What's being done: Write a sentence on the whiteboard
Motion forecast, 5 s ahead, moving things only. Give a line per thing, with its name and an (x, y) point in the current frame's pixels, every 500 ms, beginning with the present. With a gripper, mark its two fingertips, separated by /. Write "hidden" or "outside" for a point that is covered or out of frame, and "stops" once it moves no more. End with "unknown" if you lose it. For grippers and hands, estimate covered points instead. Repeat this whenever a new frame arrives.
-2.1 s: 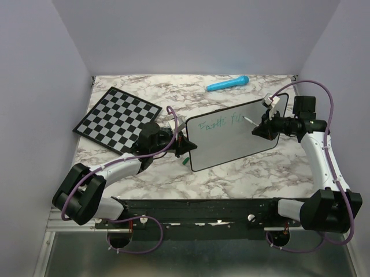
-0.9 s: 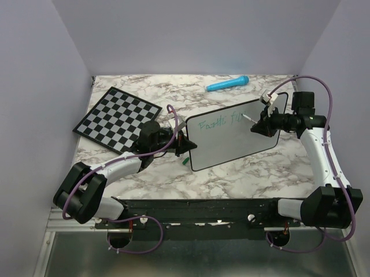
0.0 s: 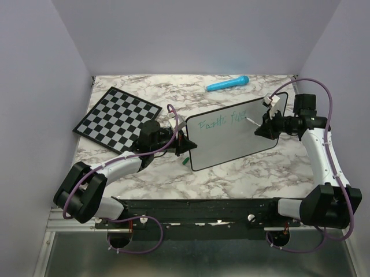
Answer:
white marker with green tip: (258, 125) (259, 123) (260, 121) (261, 124) (263, 118) (262, 119) (262, 122) (264, 124) (264, 124) (271, 119) (276, 120)
robot's right gripper: (256, 132)/(257, 131) (258, 123)/(259, 123) (257, 127)/(258, 126) (259, 131)/(260, 130) (262, 125)/(263, 125) (260, 125)/(261, 125) (260, 128)/(261, 127) (263, 129)/(264, 129) (260, 132)/(261, 131) (271, 125)/(271, 124) (273, 127)/(274, 126)

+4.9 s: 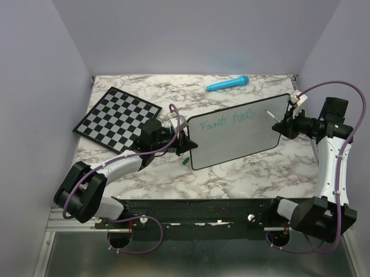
white marker with green tip: (276, 119) (275, 121) (274, 122) (275, 122) (274, 124) (274, 125) (264, 134) (234, 151) (230, 148) stops
robot's left gripper: (197, 144)/(197, 144) (197, 144)/(197, 144) (197, 145)/(197, 145) (197, 145)/(197, 145) (197, 146)/(197, 146) (197, 146)/(197, 146) (198, 146)/(198, 146) (206, 149)/(206, 149) stops
robot's right gripper: (274, 126)/(274, 126) (272, 128)/(273, 127) (273, 129)/(273, 128) (272, 130)/(273, 129) (272, 131)/(272, 130) (271, 131)/(272, 131) (264, 139)/(264, 138) (233, 158)/(233, 157) (229, 154)/(229, 153) stops

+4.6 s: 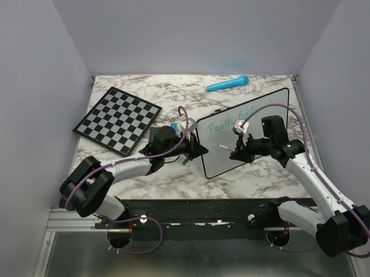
white marker with green tip: (231, 150) (231, 150) (230, 150) (230, 150) (229, 148) (228, 149) (230, 151) (234, 145) stops
robot's right gripper: (230, 156)/(231, 155) (230, 156)/(231, 155) (230, 157)/(230, 156) (230, 155)/(230, 155) (229, 153)/(230, 152) (228, 155)/(228, 155) (230, 157)/(231, 156) (233, 150)/(234, 149) stops

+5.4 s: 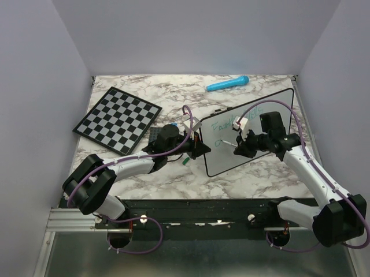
white marker with green tip: (235, 145) (237, 144) (239, 146) (238, 148) (237, 146) (241, 141) (242, 143) (241, 144) (242, 146) (244, 143) (244, 143)
robot's right gripper: (235, 151)/(236, 150) (237, 150)/(238, 149) (239, 152)/(239, 151) (237, 154)/(238, 153) (236, 151)/(236, 150) (239, 147)/(240, 146) (241, 148)/(242, 147) (241, 149)/(241, 149) (241, 152)/(242, 151) (244, 149)/(244, 148) (244, 148)/(244, 148)

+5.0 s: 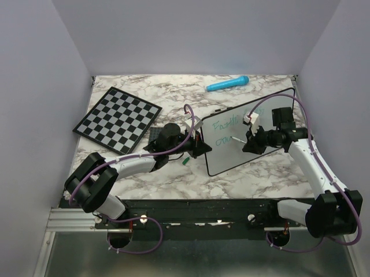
white marker with green tip: (244, 143) (247, 144) (247, 140) (249, 140) (249, 140) (248, 140) (249, 142) (249, 143) (250, 140) stops
robot's right gripper: (244, 148)/(244, 148) (247, 150)/(247, 150) (247, 146)/(248, 145) (248, 147)/(249, 146) (248, 146)/(248, 145) (248, 146)/(248, 145) (248, 146)/(248, 145) (248, 149)/(249, 149) (249, 147)/(249, 146) (251, 144)/(252, 143) (251, 145)/(252, 144)

